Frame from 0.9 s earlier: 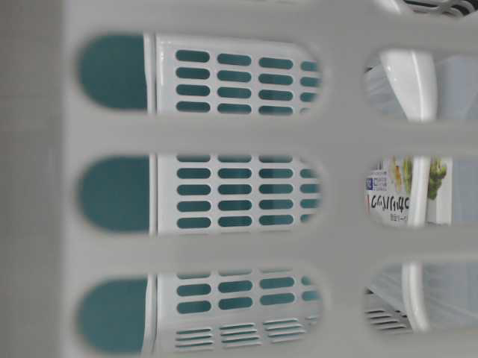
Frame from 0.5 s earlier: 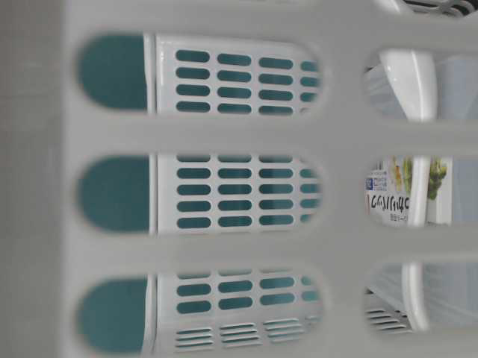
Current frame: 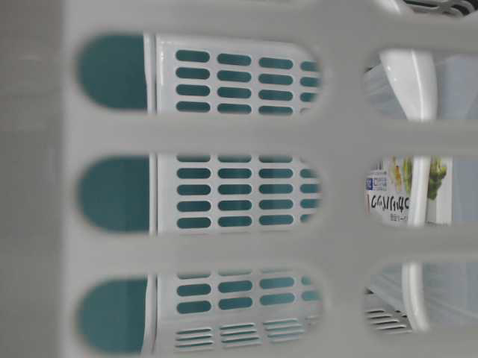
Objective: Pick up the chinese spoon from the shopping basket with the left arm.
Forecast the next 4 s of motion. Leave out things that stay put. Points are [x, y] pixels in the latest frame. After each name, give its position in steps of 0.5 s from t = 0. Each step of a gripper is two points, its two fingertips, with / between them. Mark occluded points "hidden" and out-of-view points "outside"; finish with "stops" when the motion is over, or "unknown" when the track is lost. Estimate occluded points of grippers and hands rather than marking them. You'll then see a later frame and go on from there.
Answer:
white chinese spoon: [413, 145] [413, 145] [413, 145] [414, 145] [415, 143] [327, 144] [177, 149] [57, 155] [52, 163]
black robot gripper: outside [200, 172]/[202, 198] [344, 158]/[329, 165] [464, 165]/[442, 146] [461, 177]/[451, 155] [357, 178]/[353, 160] [199, 181]/[195, 164] [72, 184]/[69, 169] [67, 191]/[64, 175]

